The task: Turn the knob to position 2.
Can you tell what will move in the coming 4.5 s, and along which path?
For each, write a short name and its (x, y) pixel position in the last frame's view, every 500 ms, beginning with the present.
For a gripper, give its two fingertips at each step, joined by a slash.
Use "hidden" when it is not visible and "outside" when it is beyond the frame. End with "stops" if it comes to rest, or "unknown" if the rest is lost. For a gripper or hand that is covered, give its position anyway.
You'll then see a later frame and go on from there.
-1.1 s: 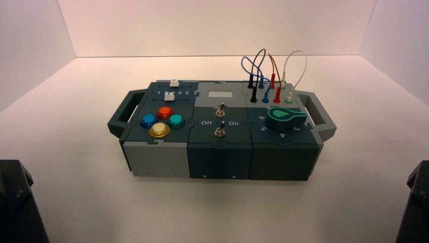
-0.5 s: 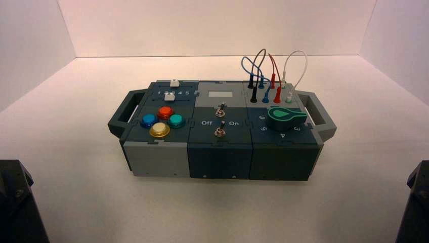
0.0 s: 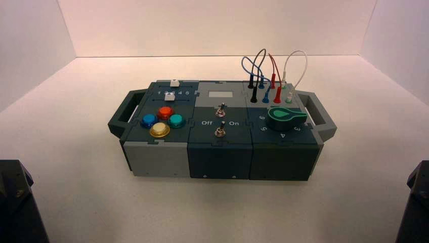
robot's left gripper: outside (145, 36)/(145, 36) (181, 60)/(181, 60) (183, 60)/(184, 60) (183, 67)/(184, 67) (185, 69)/(185, 69) (186, 65)/(187, 65) (186, 68)/(186, 68) (185, 70)/(186, 70) (185, 73)/(186, 73)
robot's right gripper: outside (353, 21)/(354, 21) (314, 62)/(315, 62) (319, 96)/(320, 96) (316, 115)/(316, 115) (310, 114)/(310, 114) (308, 118)/(308, 118) (306, 118)/(306, 118) (303, 114)/(304, 114) (300, 112)/(301, 112)

